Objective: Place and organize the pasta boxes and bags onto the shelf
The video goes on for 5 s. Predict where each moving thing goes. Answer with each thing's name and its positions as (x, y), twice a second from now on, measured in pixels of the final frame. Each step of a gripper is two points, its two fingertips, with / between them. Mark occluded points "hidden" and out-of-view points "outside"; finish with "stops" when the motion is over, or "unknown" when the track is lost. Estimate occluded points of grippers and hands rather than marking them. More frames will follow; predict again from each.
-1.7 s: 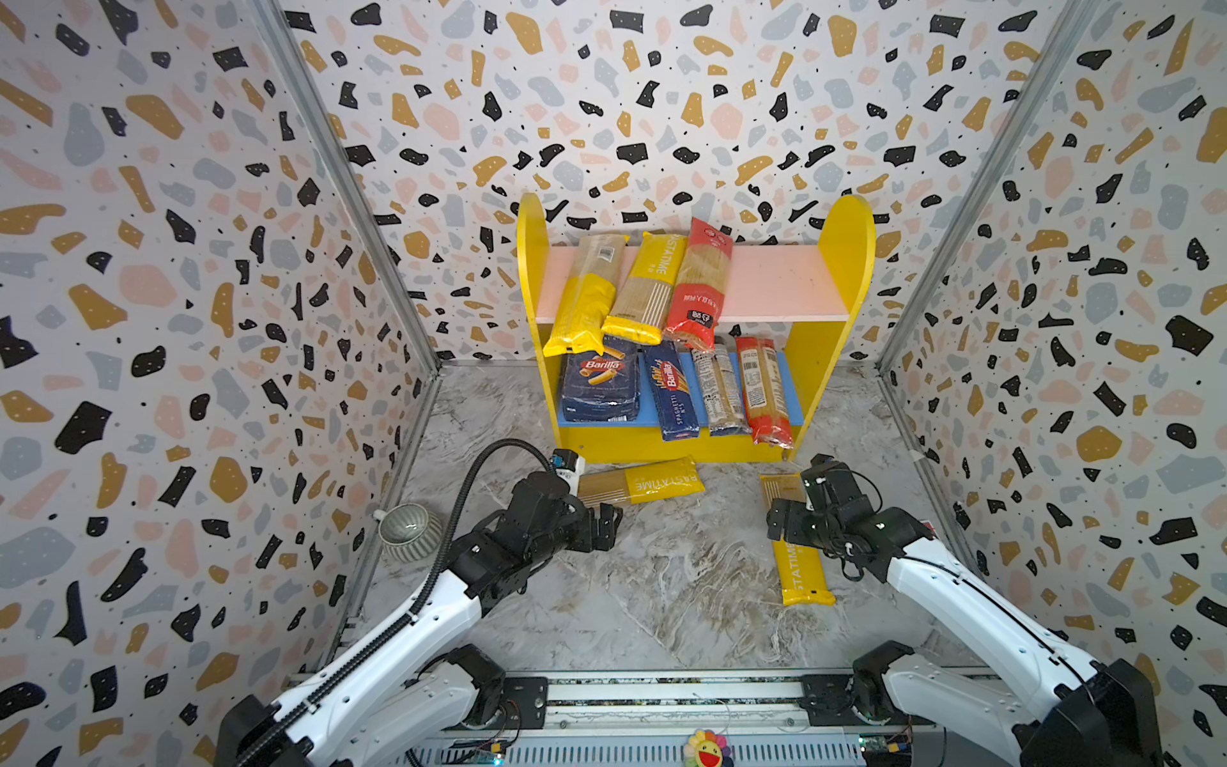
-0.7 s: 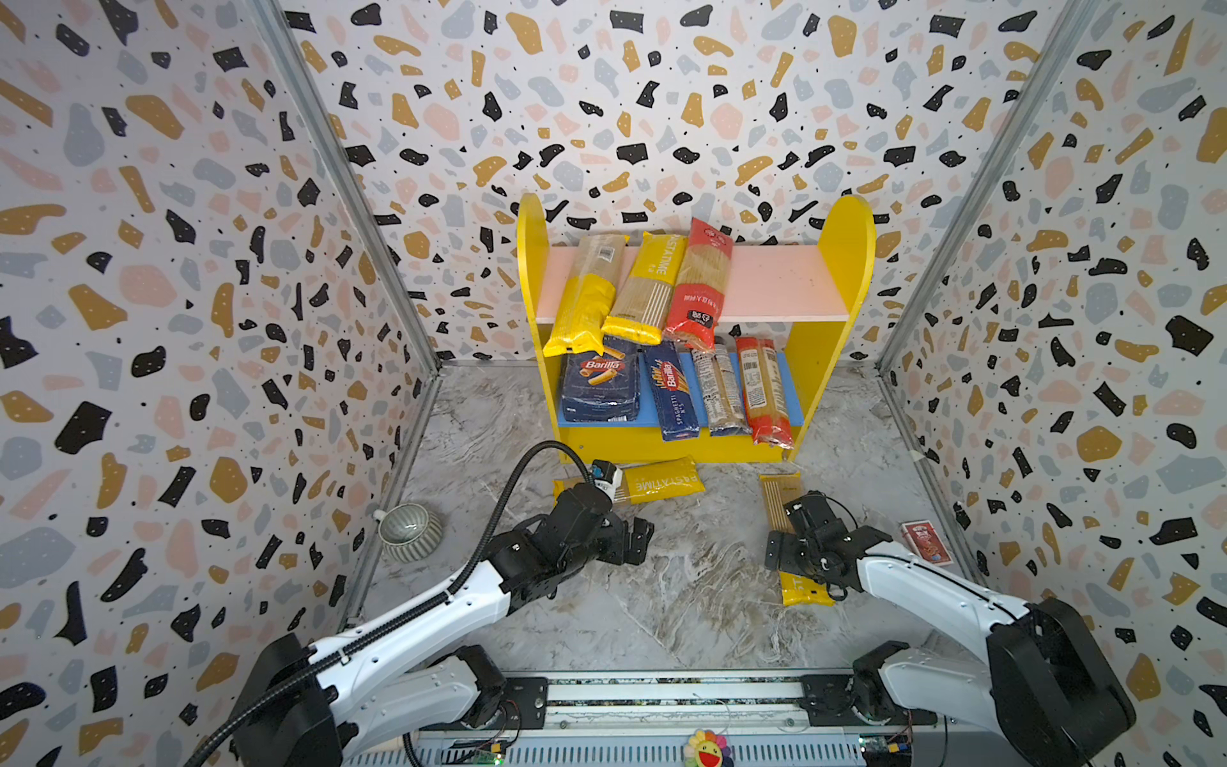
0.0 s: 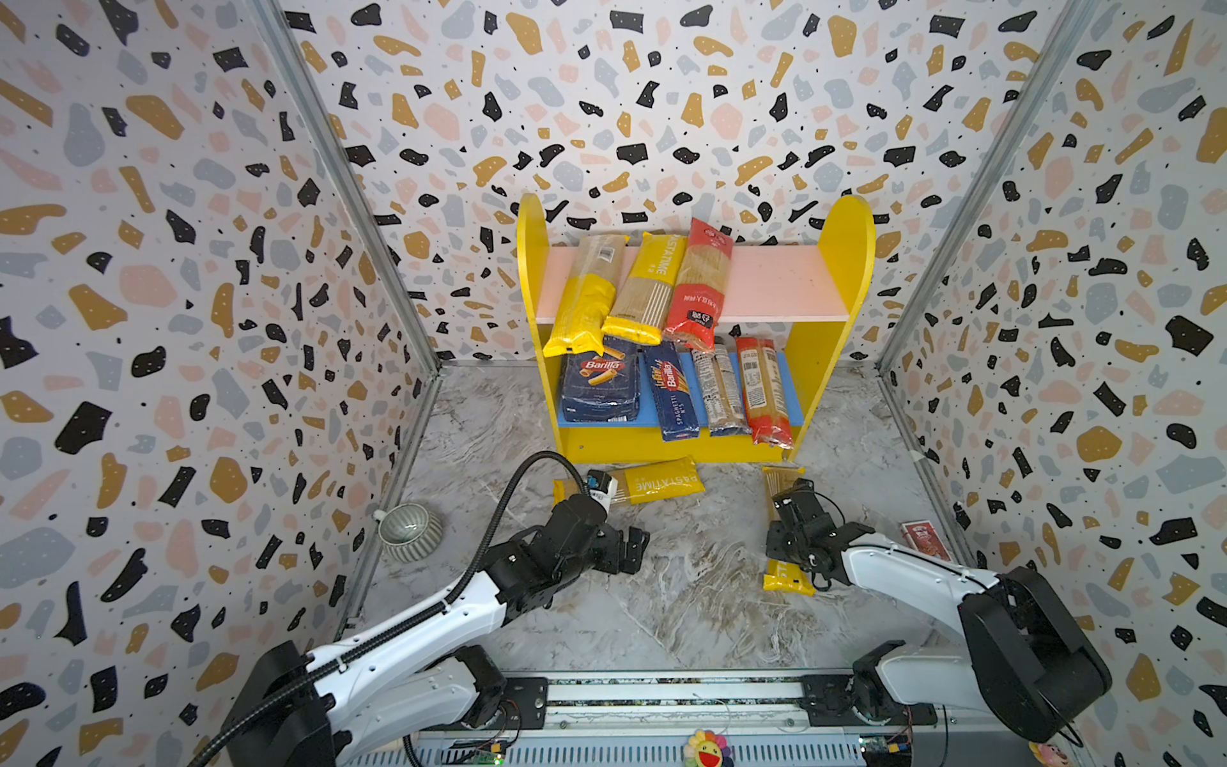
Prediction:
yellow spaghetti bag: (786, 529) (781, 547) (786, 555) (801, 547) (819, 515) (818, 468) (789, 395) (775, 339) (765, 287) stops
robot's left gripper: (600, 527)/(648, 537) (597, 523)/(644, 533) (589, 525)/(638, 534) (587, 523)/(636, 532) (586, 521)/(635, 530) (588, 513)/(637, 521) (588, 508)/(639, 516) (588, 497)/(639, 507) stops
robot's right gripper: (772, 543)/(789, 546) (760, 555)/(776, 558) (773, 573)/(790, 576) (786, 556)/(803, 559) (804, 523)/(822, 526) (801, 480)/(820, 481) (778, 415)/(798, 415) (751, 303)/(772, 302) (744, 290)/(764, 290) (736, 271)/(775, 273) (738, 278)/(780, 280)

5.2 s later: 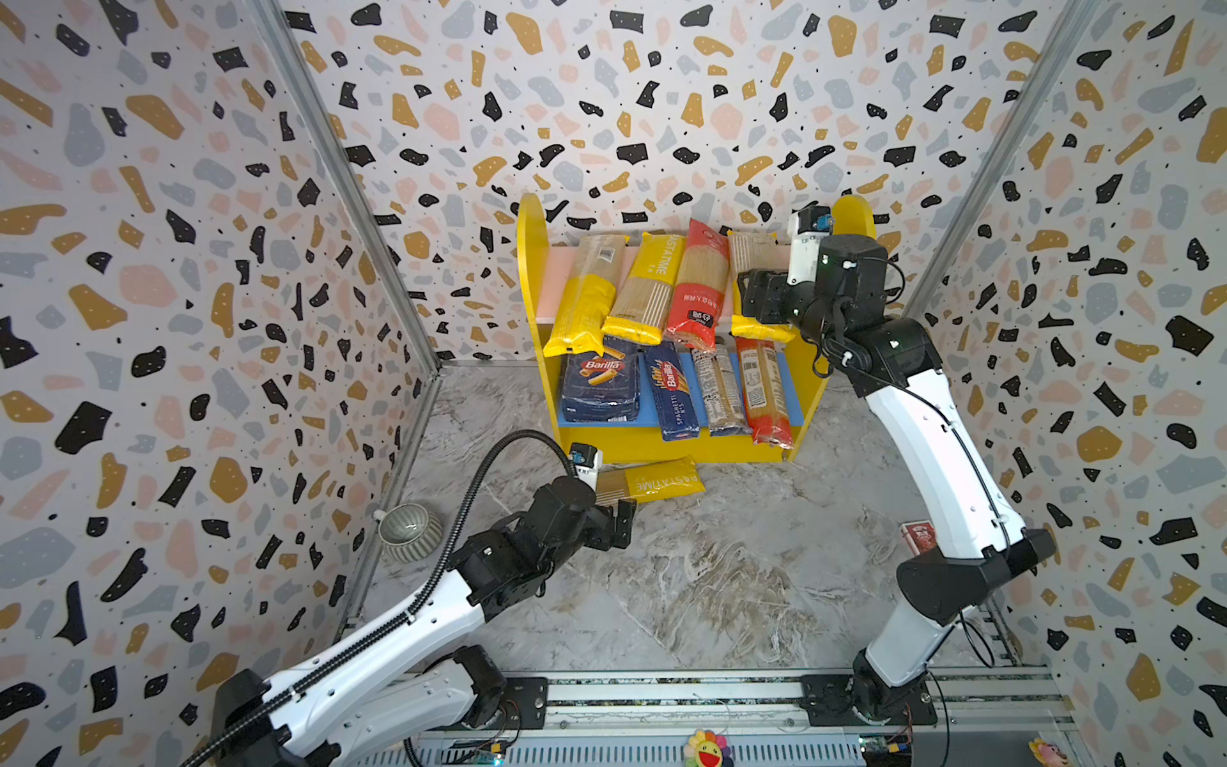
yellow Pastatime spaghetti bag: (631, 485) (631, 485) (631, 485) (631, 485) (631, 485) (632, 491) (660, 504) (674, 511) stops
robot's left gripper: (582, 493)/(634, 504) (570, 512)/(623, 517) (556, 516)/(606, 514) (556, 490)/(604, 487) (560, 479)/(604, 476) (566, 496)/(606, 491) (607, 523)/(648, 525) (612, 541)/(659, 553) (627, 529)/(671, 552) (634, 522)/(675, 544) (652, 523)/(675, 534)
robot's right gripper: (737, 276)/(784, 277) (768, 369)/(819, 362) (734, 490)/(772, 481) (726, 503)/(762, 492) (718, 503)/(755, 492) (717, 503)/(754, 492) (725, 504)/(761, 492) (735, 510)/(770, 498) stops

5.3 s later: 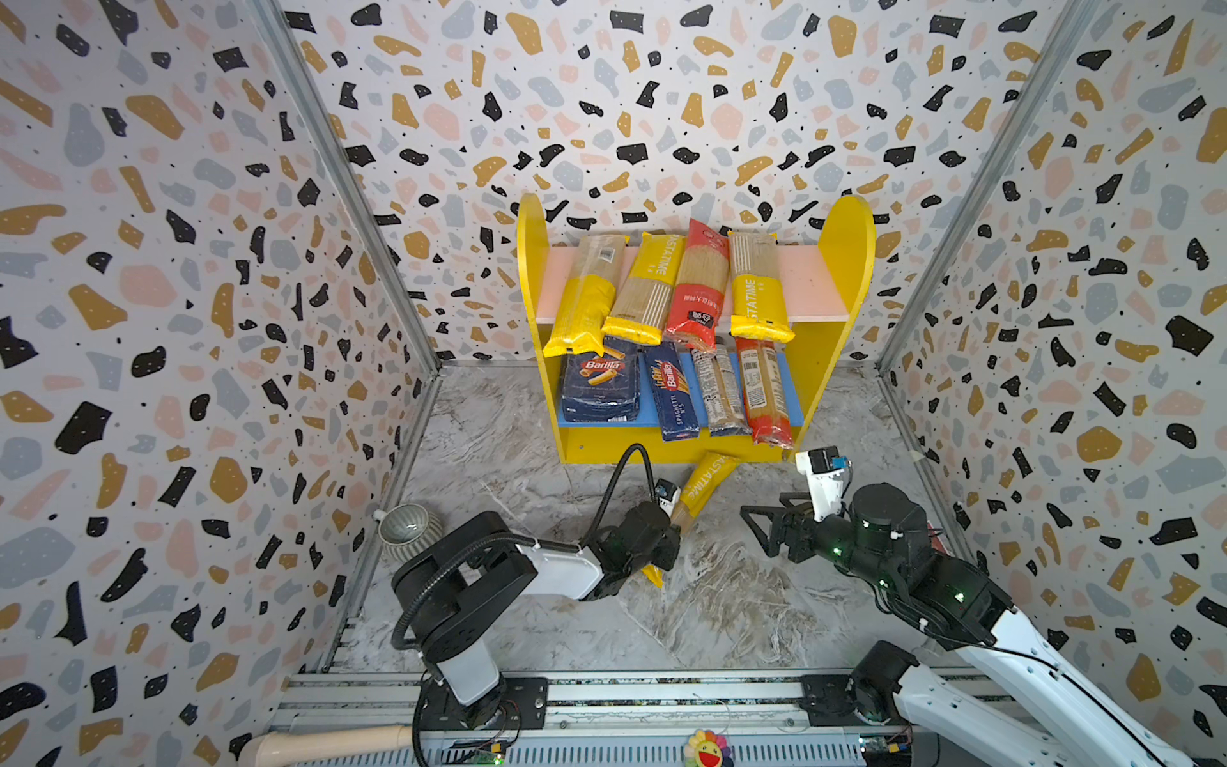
yellow Pastatime spaghetti bag: (683, 514) (677, 556) (671, 566) (684, 539) (714, 495) (765, 422) (809, 333) (784, 282) (802, 248) (807, 265) (813, 258)
robot's left gripper: (671, 532)/(677, 535) (666, 567)/(675, 572) (648, 578)/(657, 583) (660, 557)/(669, 563) (682, 517)/(692, 524) (725, 462)/(737, 470) (798, 349)/(813, 356) (768, 314)/(781, 318) (792, 277)/(805, 278) (799, 297)/(811, 297) (806, 295)/(818, 294)
robot's right gripper: (742, 510)/(779, 498) (751, 514)/(788, 503) (763, 515)/(801, 506) (771, 515)/(810, 508) (782, 502)/(823, 495) (791, 497)/(834, 490) (791, 496)/(835, 487) (777, 487)/(821, 479) (771, 437)/(814, 431) (776, 393)/(816, 381) (774, 356)/(812, 349)

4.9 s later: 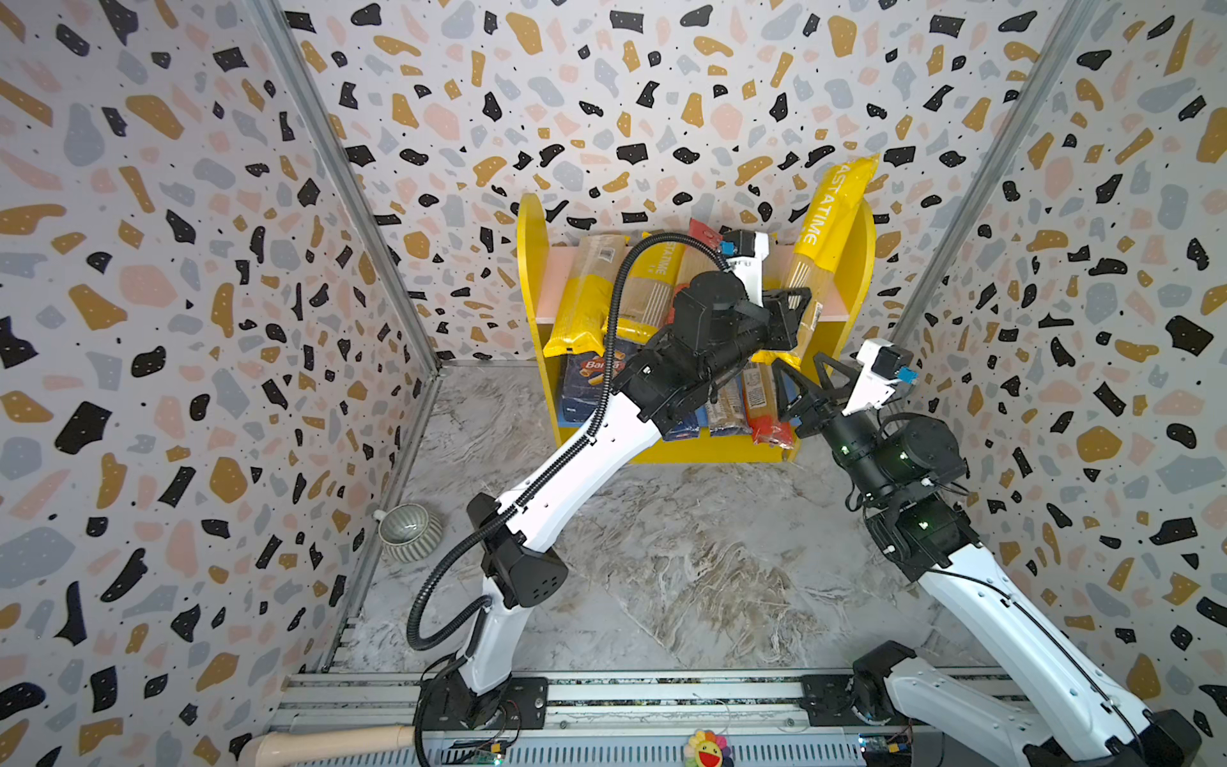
yellow Pastatime spaghetti bag: (815, 261) (803, 245) (792, 241) (785, 266) (782, 282) (782, 282) (787, 279) (795, 275) stops
robot's left gripper: (805, 294)/(817, 293) (796, 283)/(808, 282) (788, 275)/(800, 274) (781, 269)/(806, 264) (793, 251)/(815, 247) (761, 286)/(785, 285) (691, 297)/(716, 298) (636, 331)/(692, 332) (559, 419)/(619, 418) (510, 489)/(567, 481) (484, 487)/(538, 471)
robot's right gripper: (774, 361)/(813, 355) (775, 336)/(801, 330) (778, 328)/(792, 325) (788, 318)/(798, 316) (786, 315)/(811, 315) (773, 321)/(802, 322) (801, 314)/(813, 316) (811, 307)/(843, 314) (806, 369)/(844, 370) (790, 479)/(839, 485) (807, 485)/(859, 495)

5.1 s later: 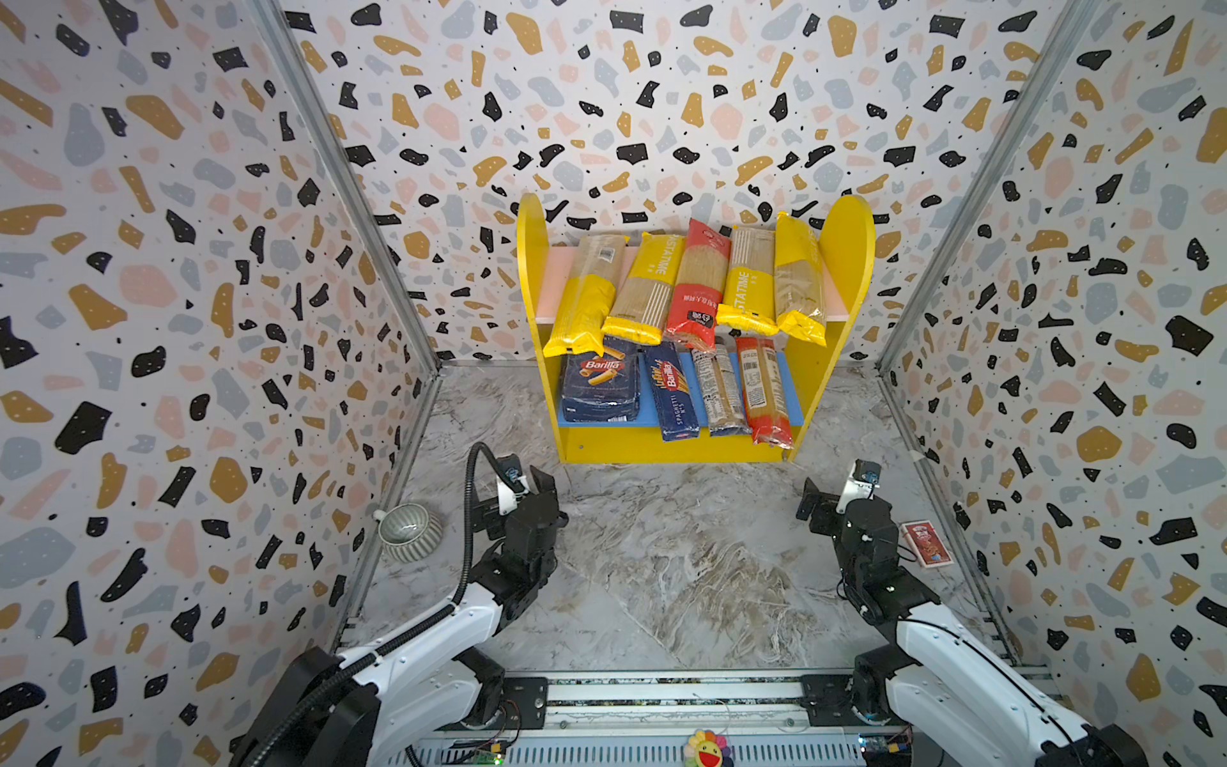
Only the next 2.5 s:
robot's left gripper: (474, 486)/(528, 469) (447, 501)/(498, 479) (458, 489)/(510, 472) stops

